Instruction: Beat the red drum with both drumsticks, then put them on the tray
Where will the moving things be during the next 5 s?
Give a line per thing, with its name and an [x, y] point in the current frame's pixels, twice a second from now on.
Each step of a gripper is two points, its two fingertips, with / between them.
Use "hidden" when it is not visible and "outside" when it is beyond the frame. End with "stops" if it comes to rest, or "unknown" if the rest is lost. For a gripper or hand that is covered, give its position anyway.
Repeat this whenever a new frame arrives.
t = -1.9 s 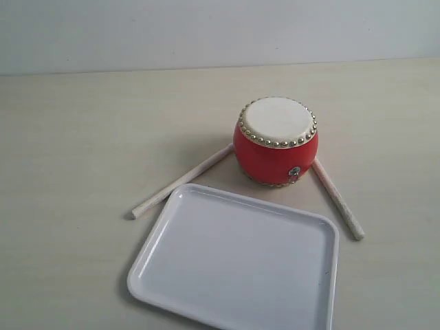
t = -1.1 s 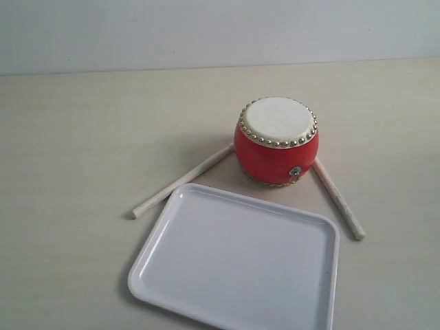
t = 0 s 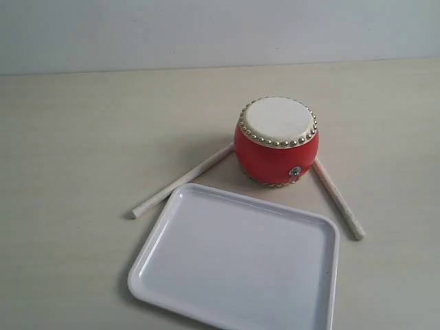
wooden drumstick: [185, 179] [185, 179] [185, 179] [185, 179] [185, 179] [185, 179] [185, 179] [176, 173] [170, 168] [165, 167] [142, 138]
robot's left gripper: outside outside outside [52, 126]/[57, 127] [152, 137]/[165, 148] [178, 155]/[194, 172] [180, 166]/[196, 183] [172, 169]/[188, 184] [135, 183]/[152, 198] [137, 186]/[144, 192] [128, 145]/[137, 149]

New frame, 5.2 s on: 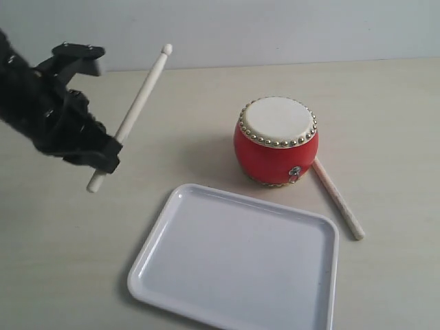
wooden drumstick: [129, 119] [107, 120] [85, 121] [76, 122] [76, 122] [75, 118] stops
robot's left gripper: [107, 163]/[117, 167] [67, 186]/[78, 190] [62, 189]/[73, 194] [62, 188]/[73, 192] [62, 188]/[73, 192] [62, 184]/[73, 189] stops
robot's right gripper: outside outside outside outside outside [397, 177]/[397, 177] [338, 193]/[356, 188] [338, 204]/[361, 198] [334, 209]/[357, 203] [334, 212]/[356, 206] [333, 215]/[356, 209]

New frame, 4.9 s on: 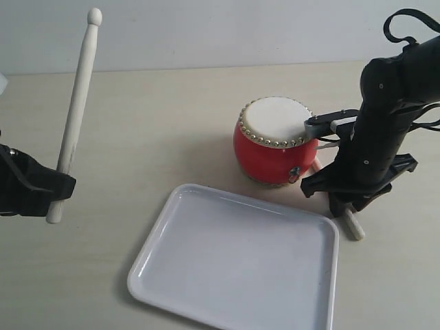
wooden drumstick: [74, 117] [74, 116] [85, 118] [113, 125] [151, 166] [157, 137] [200, 148] [167, 87] [205, 119] [206, 156] [137, 76]
wooden drumstick: [334, 192] [340, 187] [362, 168] [395, 140] [342, 141] [358, 70] [379, 81] [350, 144] [367, 76] [366, 64] [335, 161]
robot's left gripper: [61, 182]/[72, 187] [61, 182]/[72, 187] [61, 179]/[73, 184] [83, 173]/[93, 179] [114, 204]/[122, 212] [121, 173]/[129, 181] [179, 153]/[187, 160] [138, 88]/[148, 95] [165, 157]/[173, 165] [184, 190]/[191, 199] [105, 108]/[115, 117]
robot's right gripper: [334, 214]/[357, 208] [343, 217]/[353, 215] [372, 192]/[383, 188] [423, 175]/[435, 169] [360, 163]/[371, 158] [373, 116]/[385, 111] [405, 125]/[417, 118] [363, 187]/[373, 182] [378, 99]/[390, 93] [374, 98]/[386, 93] [350, 237]/[359, 232]

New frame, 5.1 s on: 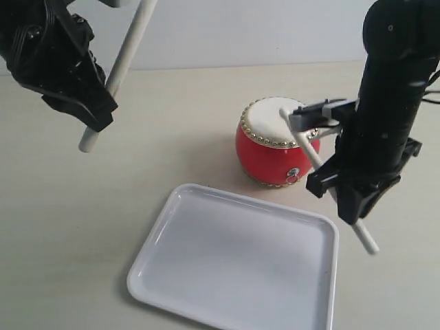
wooden drumstick: [124, 60] [192, 145] [204, 165] [181, 142] [181, 138] [219, 163] [117, 173] [15, 182] stops
wooden drumstick: [329, 181] [352, 102] [353, 86] [340, 112] [344, 112] [375, 74] [322, 154] [269, 234] [256, 222] [243, 211] [245, 213]
robot's left gripper: [97, 116]/[107, 125] [169, 196]/[177, 205] [183, 193]/[190, 201] [122, 161]/[130, 172] [161, 197]/[168, 207] [184, 200]/[191, 209] [77, 203]/[88, 208] [37, 250]/[49, 254] stops
robot's right gripper: [346, 223]/[356, 218] [368, 121]/[379, 116] [367, 123]/[379, 118] [344, 239]/[353, 235] [358, 147]/[368, 142] [375, 124]/[387, 118] [338, 221]/[344, 210] [314, 269]/[317, 256] [318, 264]/[320, 252] [282, 228]/[284, 216] [289, 236]/[291, 224]

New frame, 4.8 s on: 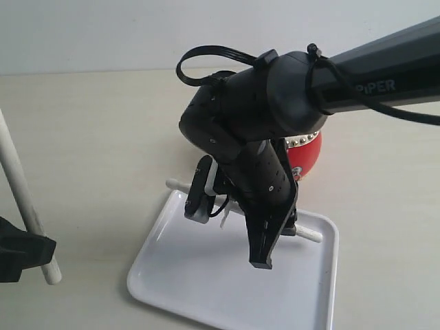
wooden drumstick: [15, 179] [15, 179] [22, 179] [39, 181] [56, 183] [59, 181] [55, 182] [62, 190] [73, 200] [78, 204] [78, 204]
wooden drumstick: [245, 210] [246, 218] [248, 221] [249, 219] stops
robot's left gripper: [40, 249]/[52, 253] [40, 249]/[52, 253] [40, 249]/[52, 253] [40, 247]/[51, 253] [104, 253]/[112, 257] [105, 260]/[112, 267] [105, 255]/[112, 263] [110, 193]/[115, 183] [148, 254]/[153, 256] [145, 304]/[148, 316] [143, 291]/[147, 301]
robot's right gripper: [289, 233]/[290, 221] [291, 241]/[292, 229] [291, 243]/[292, 228] [282, 219]/[288, 204] [144, 207]/[167, 188] [65, 196]/[106, 172] [52, 202]/[92, 177] [193, 37]/[236, 17] [140, 187]/[173, 155] [101, 224]/[133, 185] [71, 237]/[108, 201]

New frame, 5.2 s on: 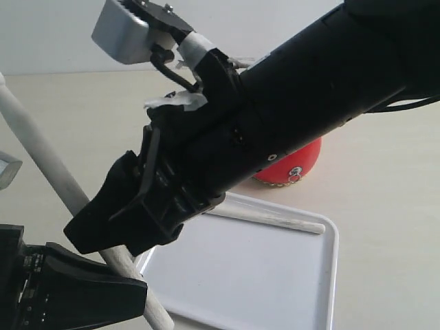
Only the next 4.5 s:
wooden drumstick: [78, 204] [77, 204] [75, 205] [73, 204] [71, 199] [82, 172] [122, 141] [171, 190] [220, 238] [233, 266]
robot's left gripper: [143, 291]/[147, 302] [143, 291]/[147, 302] [144, 290]/[148, 302] [144, 292]/[148, 304] [141, 281]/[153, 312] [143, 253]/[156, 283] [130, 266]/[140, 295] [23, 146]/[23, 146] outside outside
robot's right gripper: [68, 245]/[104, 210] [54, 260]/[90, 224] [63, 250]/[82, 231] [68, 250]/[81, 234] [63, 246]/[76, 231] [65, 225]/[79, 211] [152, 134]/[163, 128] [253, 244]/[260, 234] [241, 264]/[244, 251] [237, 277]/[240, 263]

